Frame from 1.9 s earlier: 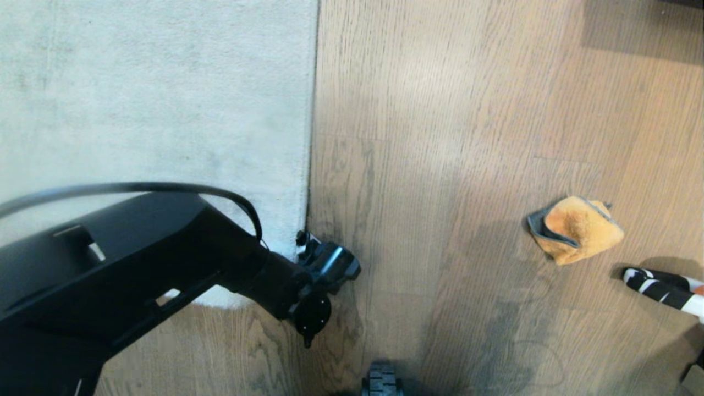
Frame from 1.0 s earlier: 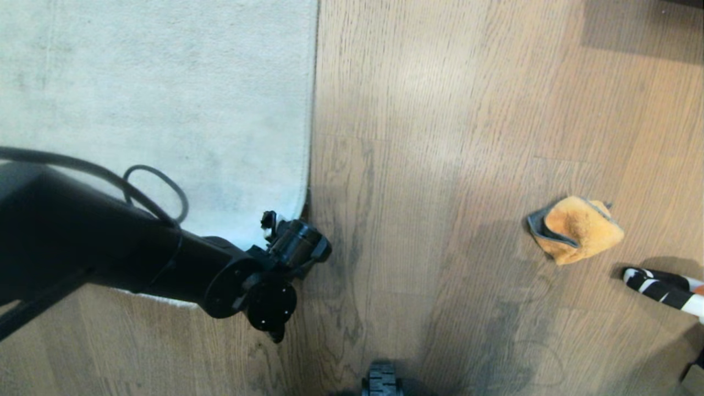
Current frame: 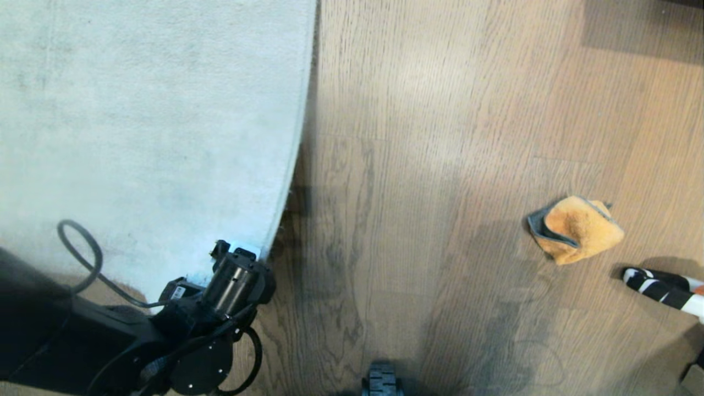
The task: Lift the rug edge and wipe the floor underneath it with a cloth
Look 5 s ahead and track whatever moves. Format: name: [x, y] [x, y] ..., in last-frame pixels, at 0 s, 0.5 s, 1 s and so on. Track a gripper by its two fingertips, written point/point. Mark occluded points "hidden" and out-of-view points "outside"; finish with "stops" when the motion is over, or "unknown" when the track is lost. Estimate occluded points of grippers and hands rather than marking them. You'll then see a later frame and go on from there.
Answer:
light grey rug: [147, 143] [149, 141] [151, 140] [150, 137] [148, 132] [144, 123] [136, 107] [127, 96] [116, 90] [105, 84] [98, 79]
robot's left gripper: [192, 294]/[250, 313] [204, 287]/[256, 309] [201, 257]/[249, 280] [205, 247]/[243, 264] [208, 236]/[235, 246] [173, 218]/[205, 225] [111, 216]/[154, 220] [18, 225]/[72, 225] outside/[13, 208] outside outside

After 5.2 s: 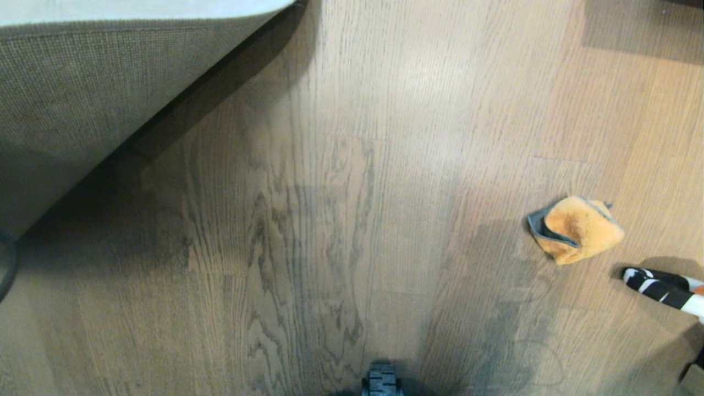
light grey rug: [96, 77] [95, 78] [97, 79] [100, 81] [101, 82] [103, 83] [104, 84] [105, 85] [107, 85] [110, 88] [112, 90]
robot's left gripper: outside outside outside outside outside outside outside outside outside outside/[15, 181] outside/[35, 187]

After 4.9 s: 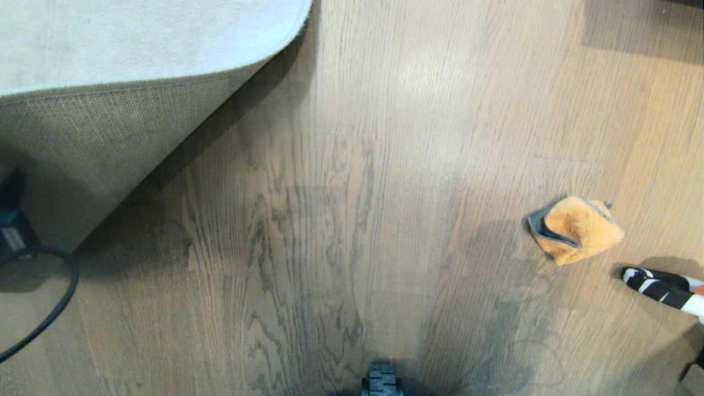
robot's left gripper: outside/[33, 188] [1, 187]/[39, 187] outside/[37, 188] outside/[36, 190] [2, 197]/[38, 197] outside/[34, 200] outside/[35, 201] [3, 204]/[39, 203] [3, 206]/[39, 205] stops
robot's right gripper: outside outside [668, 370]/[670, 369] [615, 290]/[617, 289] [588, 280]/[622, 275] [574, 250]/[621, 247] [574, 242]/[627, 240] [582, 226]/[637, 225] [588, 228]/[644, 229] [581, 229]/[637, 230] [577, 232]/[631, 233]

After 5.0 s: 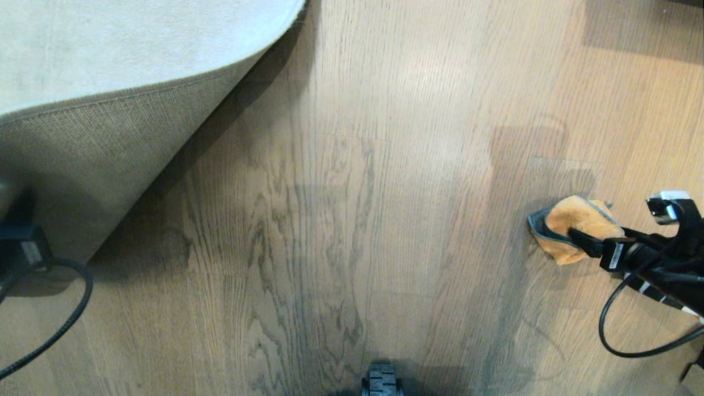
orange and grey cloth: [575, 230] [579, 229] [586, 229] [598, 233] [614, 247] [630, 276] [648, 328] [674, 387] [681, 387] stops
robot's right gripper: [577, 232]/[631, 233] [585, 228]/[618, 228] [601, 228]/[608, 228] [617, 232]/[625, 232] [635, 253]/[644, 253] [648, 280]/[657, 279] [674, 333]/[683, 332] outside outside stops

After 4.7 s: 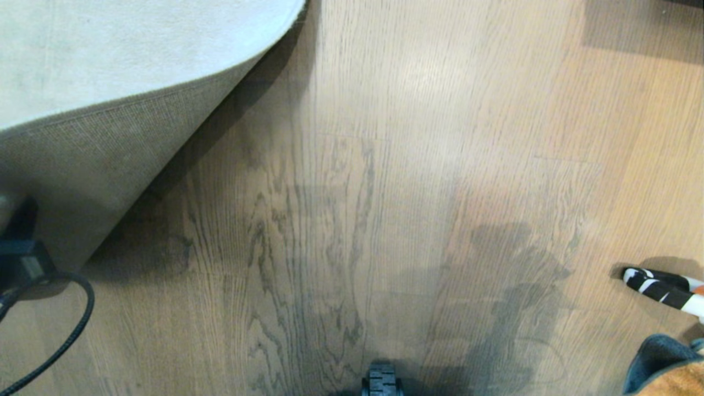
light grey rug: [111, 99] [111, 99] [111, 99] [111, 99] [111, 99] [111, 100] [111, 100] [110, 111] [113, 121] [118, 129] [121, 132]
orange and grey cloth: [691, 387] [683, 387] [675, 387] [689, 381] stops
robot's left gripper: [11, 216]/[45, 215] [9, 214]/[43, 213] [14, 213]/[48, 213] [19, 214]/[52, 213] [26, 222]/[58, 222] [29, 229]/[60, 228] stops

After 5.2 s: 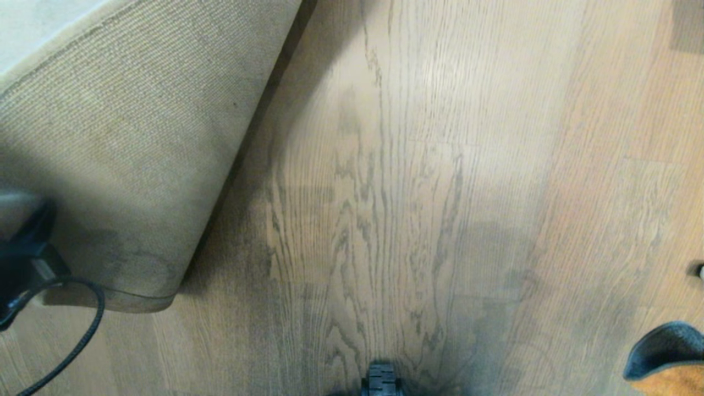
light grey rug: [121, 132] [129, 129] [135, 125] stops
orange and grey cloth: [691, 378] [691, 378] [691, 378] [691, 378] [691, 378] [691, 378] [688, 378] [658, 348] [574, 314] [468, 282] [373, 254]
robot's left gripper: [33, 223]/[63, 221] [73, 209]/[100, 210] [93, 192]/[118, 196] [68, 169]/[95, 175] [54, 152]/[82, 160] [51, 139]/[80, 148] [54, 132]/[82, 142] [64, 140]/[91, 149] [72, 149]/[98, 157] [74, 160]/[99, 168] [79, 167]/[103, 175]
robot's right gripper: outside outside outside outside outside outside outside outside [594, 312]/[599, 306] [471, 275]/[474, 270] [381, 257]/[385, 253]

